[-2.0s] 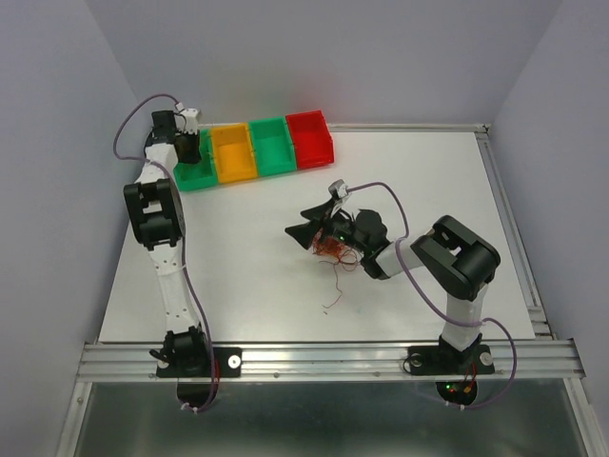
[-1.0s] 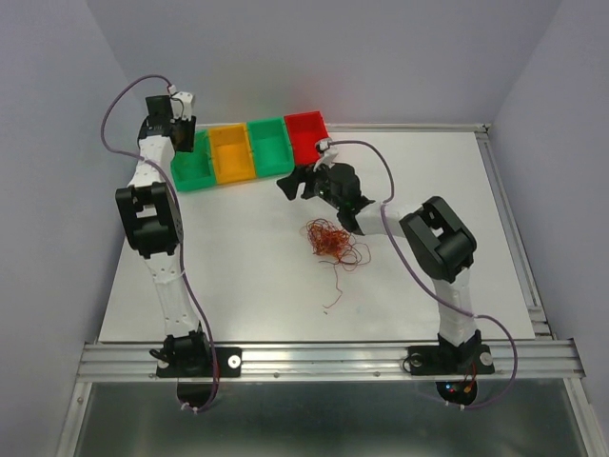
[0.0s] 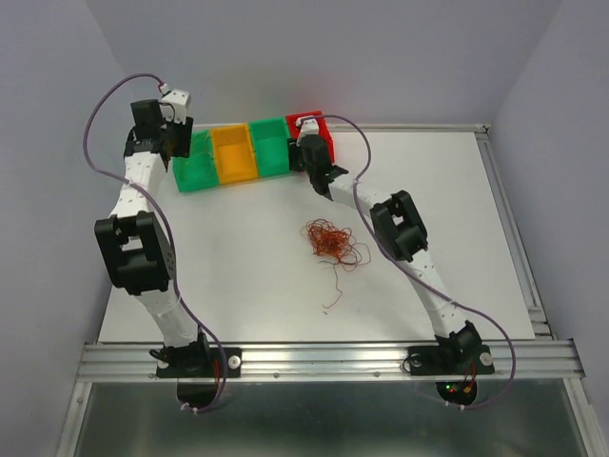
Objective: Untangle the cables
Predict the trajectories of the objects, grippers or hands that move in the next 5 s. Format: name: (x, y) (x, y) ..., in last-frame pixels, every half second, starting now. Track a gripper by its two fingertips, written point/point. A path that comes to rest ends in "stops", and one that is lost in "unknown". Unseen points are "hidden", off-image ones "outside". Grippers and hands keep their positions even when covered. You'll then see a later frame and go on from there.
row of green, yellow and red bins: (254, 150) (265, 166) (265, 181) (265, 197) stops
tangle of red and orange cables: (334, 246) (334, 246) (334, 246) (334, 246) (334, 246) (334, 246) (333, 246) (327, 248) (317, 239) (307, 231) (317, 240)
long orange cable: (334, 246) (334, 246) (334, 246) (334, 246) (334, 246) (334, 246) (333, 246) (330, 241) (322, 215) (315, 190) (341, 158)
robot's left gripper: (173, 142)/(189, 145) (174, 143)/(190, 147) (196, 153)/(212, 159) (221, 169)/(238, 179) (257, 188)/(270, 202) (262, 191)/(275, 205) (262, 190)/(275, 204) (265, 192)/(278, 206) (281, 181)/(293, 199) (325, 169)/(331, 196) (339, 200)/(341, 206)
robot's right gripper: (291, 155)/(300, 153) (303, 168)/(309, 166) (302, 187)/(308, 184) (301, 177)/(324, 168) (331, 211)/(346, 207) (331, 243)/(342, 240) (343, 249)/(344, 248) (340, 220)/(340, 220) (337, 133)/(337, 133) (327, 112)/(327, 112) (338, 57)/(338, 57)

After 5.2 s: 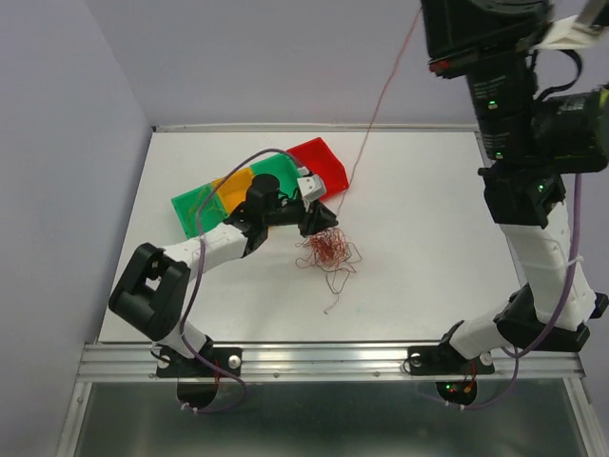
tangle of red and orange cables: (329, 251) (346, 250) (359, 250) (364, 248) (358, 241) (346, 243) (332, 250) (317, 258) (314, 263) (311, 265) (308, 269)
long orange cable: (366, 141) (391, 141) (395, 144) (398, 150) (400, 194) (383, 215) (357, 216) (332, 217) (325, 223) (316, 234) (314, 238)
robot's left gripper: (337, 218)/(338, 223) (334, 198)/(340, 217) (375, 205)/(378, 223) (389, 209)/(391, 220) (380, 198)/(380, 198) (360, 121)/(360, 121) (340, 128)/(340, 128) (337, 145)/(337, 145) (330, 165)/(330, 165) (319, 183)/(319, 183) (317, 184)/(317, 184)
robot's right gripper: outside (443, 36)/(443, 36) (426, 34)/(426, 34) (429, 29)/(429, 29) (444, 71)/(444, 71) (412, 181)/(416, 182) (363, 224)/(377, 220) (334, 236)/(346, 225) (329, 213)/(344, 193) (330, 222)/(338, 198) (321, 243)/(322, 213)

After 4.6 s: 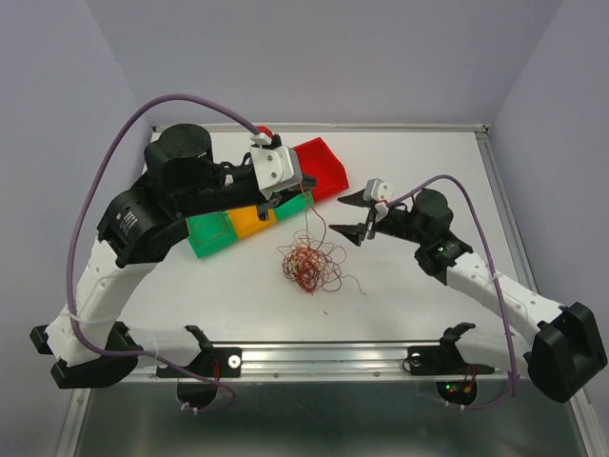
tangle of red and orange cables: (310, 266) (308, 269) (307, 269) (306, 271) (308, 265) (318, 258) (357, 281) (311, 296) (261, 303) (262, 303) (268, 297)
long orange cable: (315, 236) (314, 238) (314, 238) (312, 238) (309, 236) (302, 233) (244, 243) (241, 238) (243, 228) (216, 218) (209, 205)
robot's left gripper: (317, 183)/(317, 183) (317, 184)/(317, 184) (317, 184)/(317, 184) (319, 183)/(319, 183) (307, 185)/(307, 185) (300, 188)/(300, 188) (232, 182)/(232, 182) (186, 157)/(186, 157) (261, 145)/(261, 145) (208, 129)/(208, 129) (186, 118)/(186, 118)
robot's right gripper: (328, 226)/(335, 201) (320, 244)/(320, 214) (305, 251)/(301, 221) (289, 238)/(289, 238) (297, 235)/(297, 235) (352, 187)/(352, 187) (416, 209)/(416, 209) (403, 213)/(419, 222) (304, 271)/(314, 245) (248, 298)/(248, 266) (243, 292)/(243, 291)

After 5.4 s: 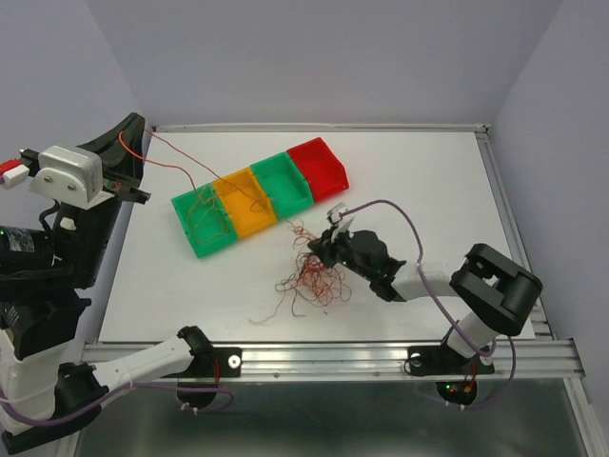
tangle of red and orange cables: (315, 274) (356, 255) (354, 258) (351, 260) (348, 261) (346, 264) (348, 266) (358, 263) stops
long orange cable: (205, 187) (214, 181) (234, 191) (232, 196) (216, 198) (203, 196) (181, 196) (171, 202) (194, 202) (194, 202) (190, 198)
robot's left gripper: (150, 111)/(150, 111) (135, 104)/(135, 104) (193, 112)/(193, 112) (195, 115)/(195, 115) (155, 113)/(155, 113) (138, 110)/(138, 110) (73, 110)/(73, 110) (72, 115)/(72, 115) (121, 113)/(121, 113) (120, 114)/(120, 114) (113, 116)/(113, 116)
robot's right gripper: (308, 243)/(308, 243) (368, 230)/(393, 237) (354, 226)/(379, 222) (325, 248)/(340, 225) (310, 253)/(320, 229) (317, 245)/(317, 245) (351, 238)/(351, 238) (351, 224)/(379, 224) (335, 204)/(364, 198) (294, 266)/(307, 239) (321, 232)/(321, 232)

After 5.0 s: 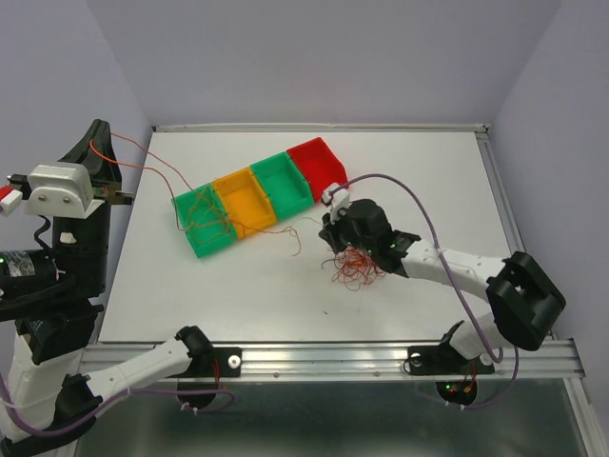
long orange cable: (190, 198) (146, 197) (165, 193) (246, 198) (267, 206) (288, 214) (293, 225) stops
robot's left gripper: (113, 116)/(113, 116) (65, 123)/(65, 123) (137, 115)/(137, 115) (235, 126)/(235, 126) (258, 134)/(258, 134) (265, 136)/(265, 136) (285, 139)/(285, 139) (286, 137)/(286, 137) (283, 138)/(283, 138) (290, 140)/(290, 140) (303, 154)/(303, 154)
robot's right gripper: (321, 232)/(321, 232) (402, 230)/(404, 230) (362, 201)/(386, 196) (312, 212)/(321, 186) (351, 189)/(382, 189) (358, 209)/(391, 209) (360, 217)/(392, 217) (377, 242)/(411, 240) (347, 201)/(382, 197) (337, 204)/(367, 192) (301, 221)/(320, 194)

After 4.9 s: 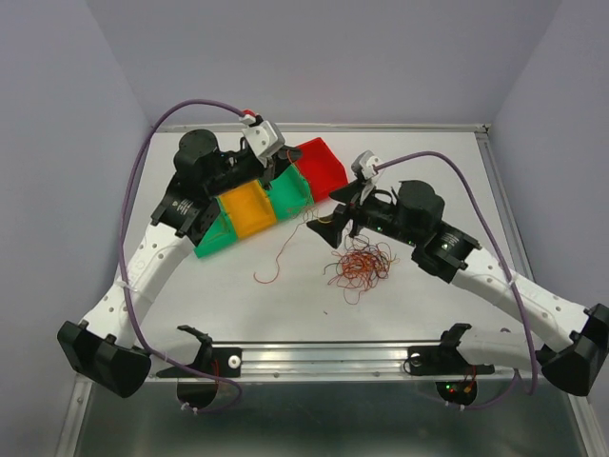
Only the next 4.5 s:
long orange cable: (291, 221) (296, 228) (284, 217) (304, 209) (290, 195) (281, 172) (278, 138) (276, 105) stops
robot's left gripper: (302, 153)/(302, 153) (305, 160)/(305, 160) (295, 155)/(295, 155) (297, 158)/(297, 158) (285, 160)/(285, 160) (256, 110)/(256, 110) (243, 68)/(243, 68) (252, 67)/(252, 67) (254, 62)/(254, 62) (257, 70)/(257, 70)
robot's right gripper: (307, 221)/(327, 194) (287, 210)/(306, 183) (291, 204)/(291, 204) (303, 192)/(303, 192) (299, 175)/(299, 175) (276, 138)/(276, 138) (275, 91)/(275, 91) (281, 76)/(281, 76) (283, 74)/(283, 74) (282, 85)/(282, 85)

